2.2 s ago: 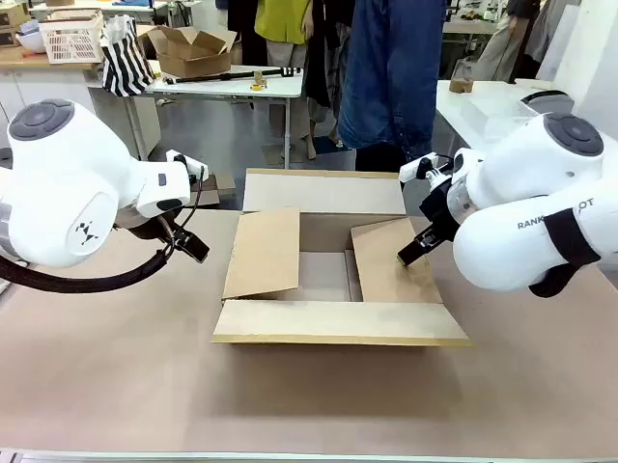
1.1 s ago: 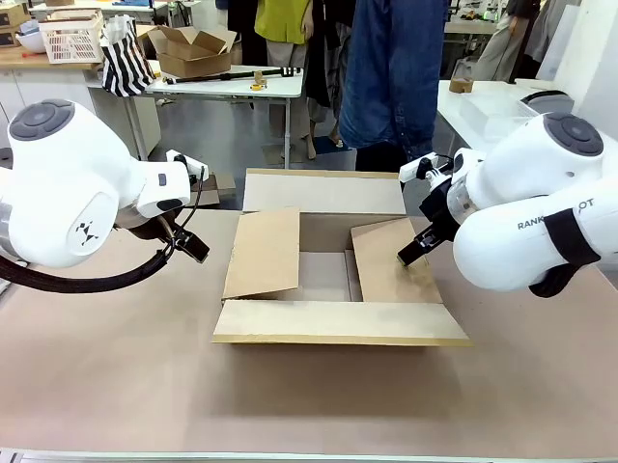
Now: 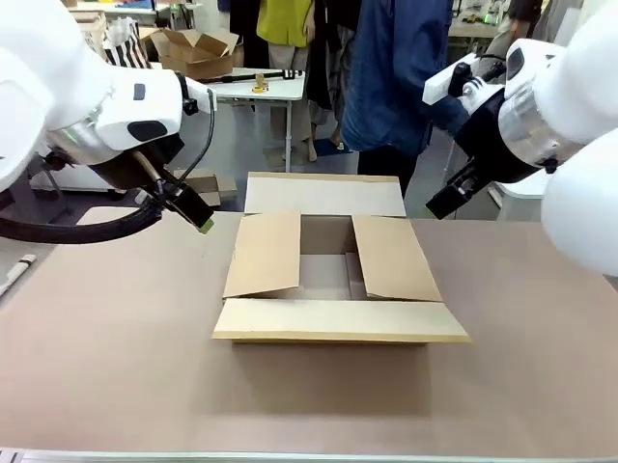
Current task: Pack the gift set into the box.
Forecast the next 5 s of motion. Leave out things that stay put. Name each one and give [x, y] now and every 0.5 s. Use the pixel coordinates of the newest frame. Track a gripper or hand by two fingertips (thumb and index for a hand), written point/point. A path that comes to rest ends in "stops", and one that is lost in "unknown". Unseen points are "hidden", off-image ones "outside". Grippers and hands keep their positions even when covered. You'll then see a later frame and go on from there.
white case with dark panel: hidden hidden hidden [516, 97] [508, 101] [499, 104] [490, 108] stops
yellow and black pen: hidden hidden hidden [554, 132] [554, 132] [554, 132] [554, 132] [554, 132] [554, 132] [554, 132] [546, 117]
hand on the left: outside outside outside [526, 94]/[532, 99] [517, 97]/[522, 102] [505, 101]/[510, 106] [493, 105]/[498, 109] [507, 97]/[505, 103] [537, 106]/[540, 112] [554, 121]/[562, 125] [546, 115]/[555, 117]
robot's left gripper: [202, 226]/[164, 198] [204, 226]/[165, 195] [198, 200]/[175, 206] [182, 98]/[179, 154] [178, 100]/[174, 155] [177, 100]/[173, 155] [177, 97]/[174, 154] [272, 132]/[229, 164] [295, 146]/[248, 171] [295, 146]/[248, 171] [304, 167]/[253, 183]
robot's right gripper: [465, 174]/[427, 207] [468, 184]/[429, 220] [458, 193]/[429, 185] [502, 152]/[506, 93] [503, 146]/[512, 84] [510, 147]/[518, 84] stops

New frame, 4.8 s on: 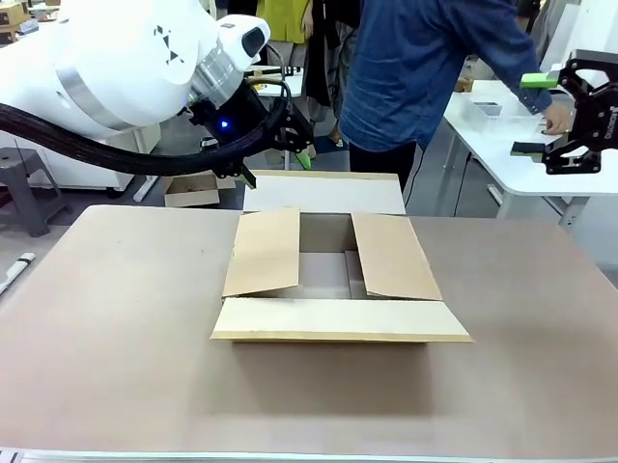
yellow and black pen: [554, 132] [533, 95] [500, 110] hidden hidden hidden hidden hidden hidden hidden hidden
hand on the left: [550, 129]/[560, 132] [539, 94]/[547, 95] [498, 108]/[500, 113] [493, 113]/[496, 117] [511, 115]/[515, 119] [528, 117]/[534, 121] [546, 120]/[552, 123] [548, 117]/[558, 119] [535, 77]/[543, 80] [493, 112]/[496, 116] [493, 110]/[495, 115]
robot's left gripper: [308, 165]/[257, 182] [304, 193]/[251, 202] [314, 245]/[264, 236] [304, 250]/[263, 232] [287, 248]/[248, 226] [274, 231]/[232, 207] [255, 205]/[209, 185] [244, 200]/[191, 188] [209, 204]/[154, 204] [211, 218]/[162, 231] [210, 219]/[166, 237]

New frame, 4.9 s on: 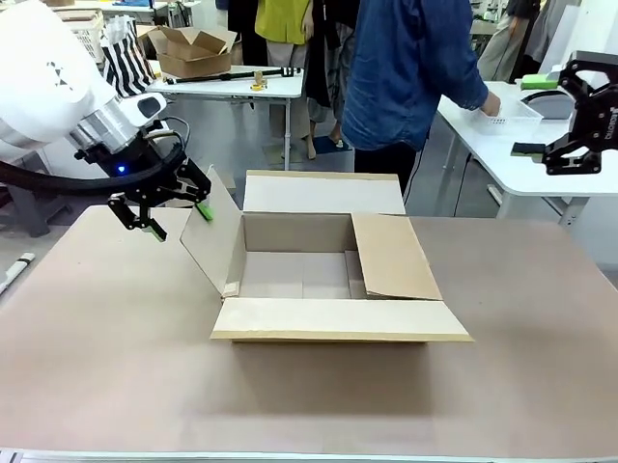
gray pouch with black strap: [548, 104] [548, 104] hidden hidden hidden hidden hidden hidden hidden hidden [494, 121]
hand on the left: [492, 113]/[495, 117] [496, 99]/[493, 106] [513, 81]/[519, 85] outside outside outside outside [504, 75]/[511, 79] outside outside [505, 111]/[513, 115]
robot's right gripper: [510, 148]/[518, 85] [510, 148]/[518, 85] [405, 195]/[376, 156] [386, 209]/[348, 187] [385, 218]/[342, 209] [397, 220]/[351, 224] [392, 241]/[347, 251] [413, 224]/[368, 237] [440, 196]/[392, 208] [478, 212]/[425, 212] [474, 224]/[431, 206]

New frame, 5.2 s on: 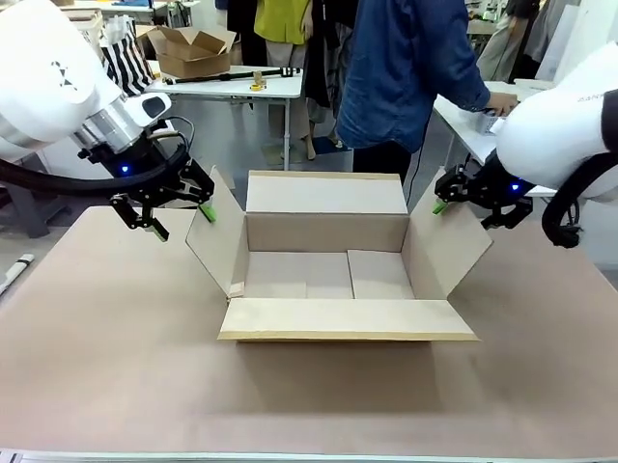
white plastic basket: [501, 119] [501, 119] [501, 119] [501, 119] [501, 119] [501, 119] [501, 119] [501, 119] [501, 119] [502, 116] [506, 105]
gray pouch with black strap: [494, 121] [496, 119] [497, 118] [497, 118] [497, 118] [497, 118] [497, 118] [497, 118] [497, 118] [499, 115] [505, 101]
hand on the left: [505, 111]/[513, 115] [506, 110]/[513, 115] [489, 119]/[488, 127] [443, 158]/[435, 165] outside outside [449, 176]/[438, 185] [470, 157]/[467, 167] [515, 113]/[522, 119] [514, 113]/[518, 122] [512, 99]/[513, 109]

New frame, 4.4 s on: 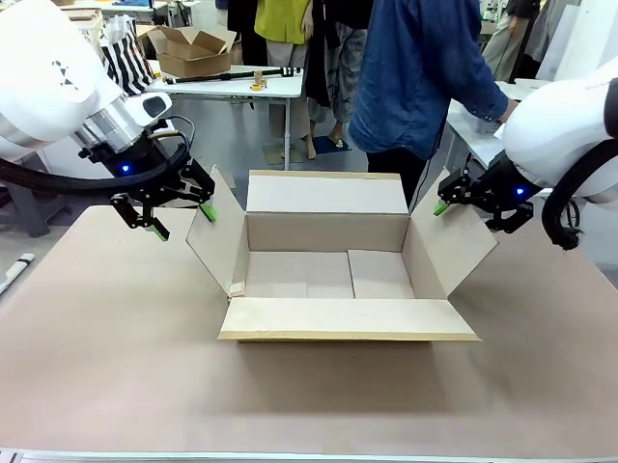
white plastic basket: [501, 119] [505, 107] [509, 95] [467, 110] [427, 122] [392, 126] [353, 157] [331, 209] [332, 248] [333, 266] [332, 271]
gray pouch with black strap: [497, 118] [504, 104] [511, 91] [466, 103] [402, 109] [356, 109] [312, 140] [290, 194] [291, 238] [293, 260] [292, 264]
white case with dark panel: hidden hidden hidden hidden [445, 120] [422, 125] [390, 156] [370, 208] [372, 247] [372, 266] [371, 271]
yellow and black pen: hidden hidden hidden hidden [435, 132] [397, 136] [360, 166] [339, 217] [340, 256] [342, 275] [341, 280]
hand on the left: [515, 116]/[519, 124] [512, 102]/[514, 112] [510, 88]/[508, 99] [448, 99]/[447, 111] [374, 102]/[373, 117] [330, 96]/[322, 111] [282, 121]/[269, 135] [258, 169]/[242, 188] [265, 205]/[248, 229] [272, 226]/[252, 251] [284, 199]/[269, 223]
hand on the right: outside outside [497, 71]/[510, 72] [488, 87]/[502, 91] [462, 101]/[474, 106] [448, 107]/[460, 116] [421, 132]/[433, 147] [393, 177]/[413, 197] [388, 215]/[412, 237] [387, 233]/[412, 258] [390, 199]/[401, 227]

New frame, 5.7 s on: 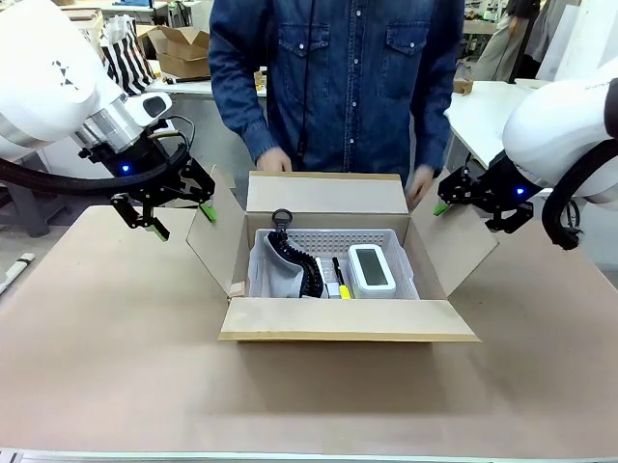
brown cardboard box: [337, 260] [337, 260] [337, 260] [337, 260] [336, 265] [336, 266] [336, 266] [336, 266] [336, 268] [336, 278] [336, 278]
hand on the left: [289, 175]/[279, 188] outside outside outside outside outside outside [261, 198]/[264, 223] [238, 219]/[251, 253] [198, 270]/[218, 317] [251, 241]/[256, 258]
hand on the right: [412, 194]/[411, 207] outside outside outside outside [410, 214]/[415, 223] [400, 214]/[407, 223] [383, 214]/[392, 224] [383, 216]/[390, 230] [380, 212]/[389, 232] [364, 214]/[388, 231]
robot's left gripper: [213, 219]/[168, 236] [213, 219]/[168, 236] [213, 219]/[168, 236] [218, 214]/[174, 232] [188, 133]/[182, 174] [90, 117]/[124, 171] [104, 118]/[136, 172] stops
robot's right gripper: [476, 234]/[437, 211] [476, 234]/[437, 211] [476, 234]/[437, 211] [470, 231]/[432, 207] [468, 174]/[465, 130] [523, 170]/[547, 108] [519, 164]/[552, 97] stops

